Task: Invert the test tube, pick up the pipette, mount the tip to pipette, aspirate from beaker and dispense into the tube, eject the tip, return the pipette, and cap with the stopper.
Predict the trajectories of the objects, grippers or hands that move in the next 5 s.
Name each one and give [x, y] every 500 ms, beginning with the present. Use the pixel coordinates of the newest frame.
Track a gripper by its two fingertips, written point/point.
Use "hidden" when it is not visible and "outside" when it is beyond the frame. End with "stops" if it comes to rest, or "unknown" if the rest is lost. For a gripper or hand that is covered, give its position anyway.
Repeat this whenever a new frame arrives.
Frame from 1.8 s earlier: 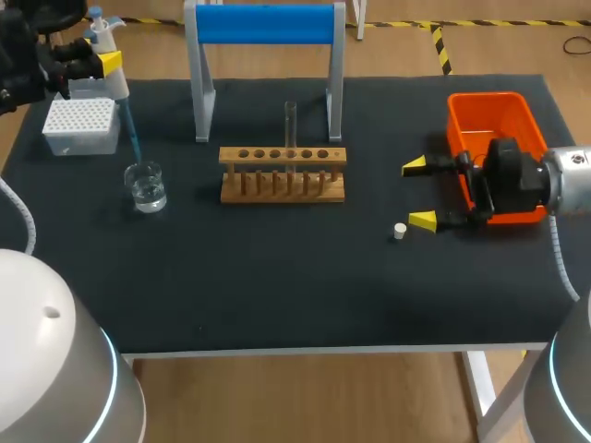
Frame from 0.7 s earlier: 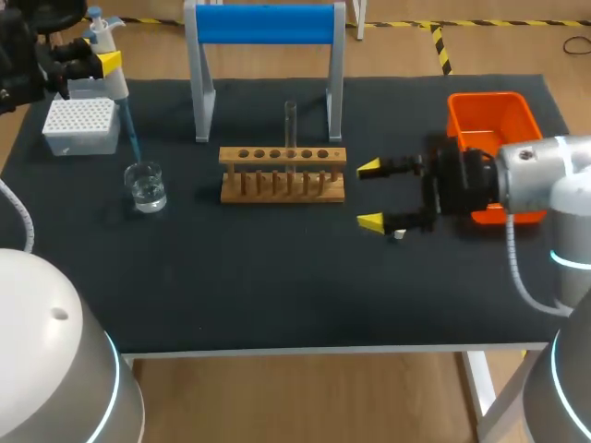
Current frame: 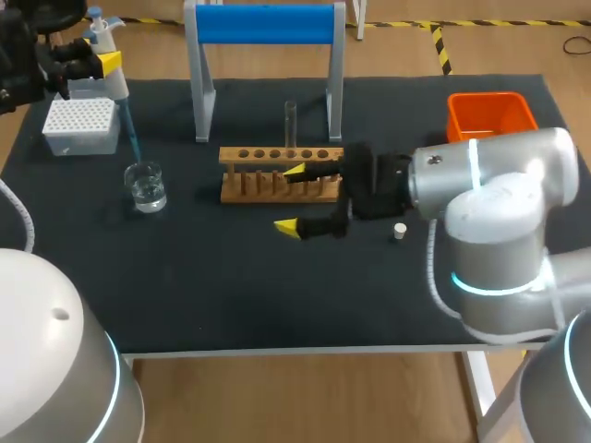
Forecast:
white pipette with blue tip: [115, 81] [115, 81] [115, 81] [115, 81] [115, 82] [115, 84] [116, 88] [117, 99] [120, 110] [123, 117] [125, 121]
robot's left gripper: [113, 46]/[119, 54] [113, 46]/[119, 54] [113, 46]/[119, 54] [113, 46]/[119, 54] [113, 46]/[119, 54] [113, 46]/[119, 54] [114, 53]/[120, 60] [113, 64]/[120, 71] [118, 75]/[125, 82] [122, 85]/[128, 92] [122, 88]/[129, 95]
robot's right gripper: [275, 224]/[281, 181] [236, 231]/[250, 190] [206, 224]/[224, 185] [191, 214]/[210, 175] stops

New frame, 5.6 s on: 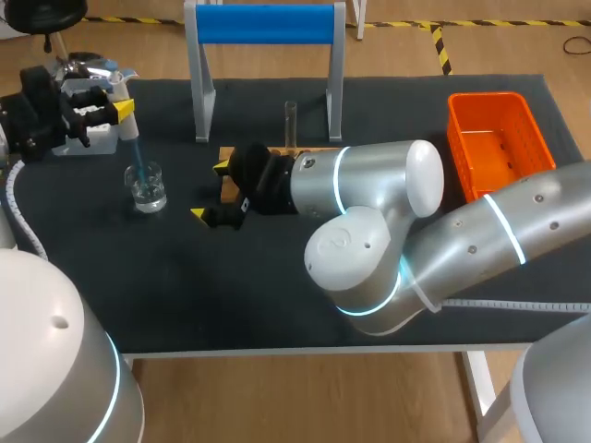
robot's right gripper: [192, 212]/[212, 174] [192, 212]/[212, 174] [185, 206]/[204, 167] [191, 183]/[207, 143] [207, 147]/[219, 108] [212, 109]/[214, 75] [193, 71]/[192, 66] [160, 53]/[160, 53] [125, 47]/[125, 47] [105, 45]/[105, 45] [97, 51]/[97, 51]

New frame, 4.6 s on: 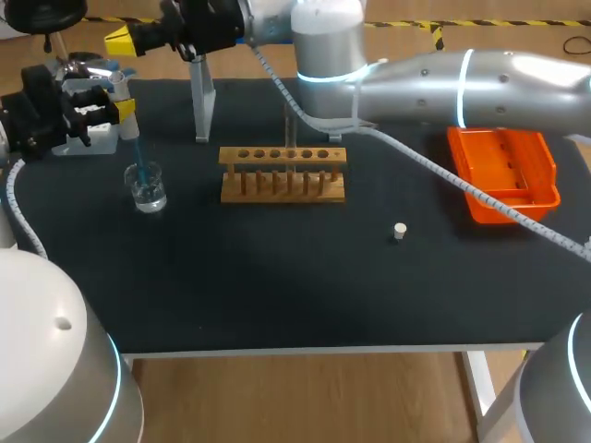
robot's right gripper: [103, 47]/[103, 47] [96, 52]/[96, 52] [96, 55]/[96, 55] [95, 58]/[95, 58] [93, 61]/[93, 61] [97, 66]/[97, 66] [102, 75]/[102, 75] [111, 55]/[103, 37] [179, 55]/[169, 22] [257, 68]/[251, 36] [308, 99]/[304, 66]

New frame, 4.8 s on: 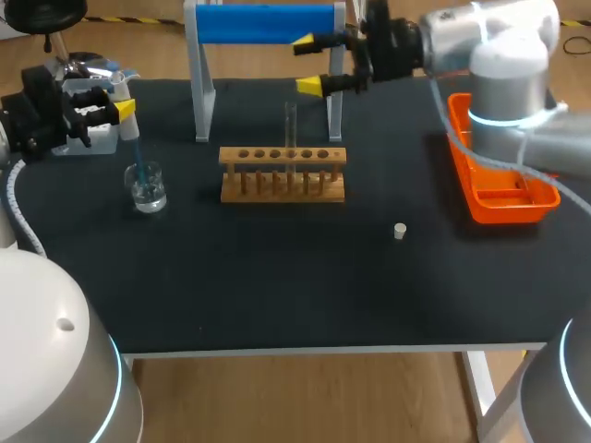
robot's right gripper: [294, 84]/[290, 52] [318, 112]/[314, 80] [316, 133]/[311, 100] [306, 141]/[302, 108] [292, 143]/[289, 110] [283, 144]/[283, 111] [278, 147]/[278, 114] stops

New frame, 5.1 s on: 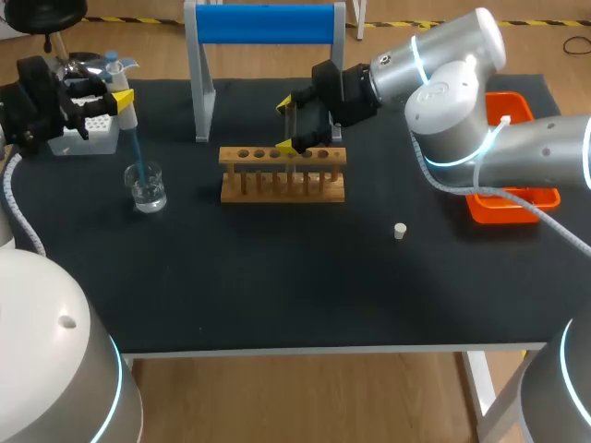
white pipette with blue tip: [127, 117] [140, 96] [154, 75] [179, 53] [210, 30] [241, 11] [264, 9] [277, 6] [284, 8] [284, 13] [285, 18]
robot's left gripper: [125, 82]/[132, 90] [132, 70]/[139, 80] [150, 49]/[156, 59] [181, 2]/[187, 11] outside outside outside outside outside outside outside

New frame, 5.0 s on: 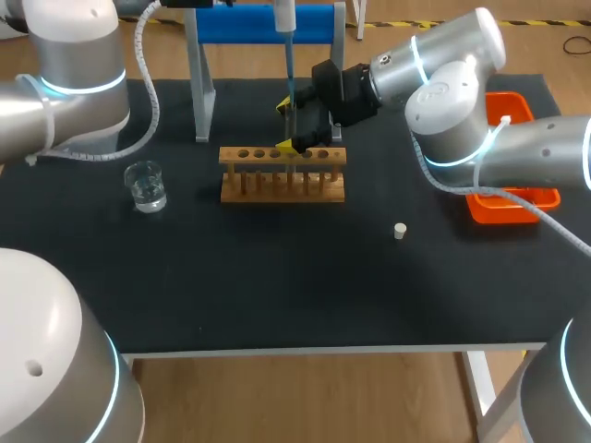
white pipette with blue tip: [285, 18] [284, 18] [286, 19] [287, 21] [286, 24] [286, 26] [288, 33] [289, 37] [290, 40] [293, 42] [295, 44]
robot's left gripper: outside outside outside outside outside outside outside/[299, 2] outside/[302, 7] [300, 1]/[303, 11] [304, 5]/[306, 16] [308, 6]/[310, 16]

